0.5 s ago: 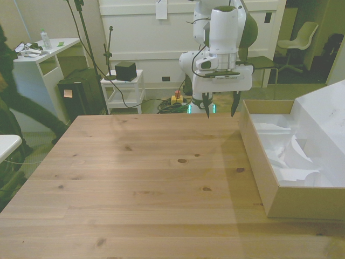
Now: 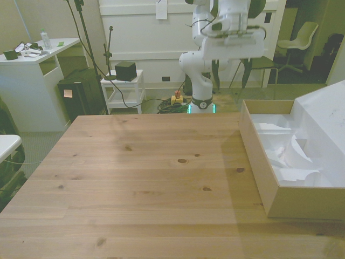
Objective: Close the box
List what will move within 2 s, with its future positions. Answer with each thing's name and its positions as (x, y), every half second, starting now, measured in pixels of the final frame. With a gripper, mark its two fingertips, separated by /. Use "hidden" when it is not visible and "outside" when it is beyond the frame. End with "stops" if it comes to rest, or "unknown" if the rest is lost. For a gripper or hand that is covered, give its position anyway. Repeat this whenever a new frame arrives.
gripper: (218, 94)/(241, 93) (275, 52)/(296, 51) (322, 45)/(334, 46) outside outside

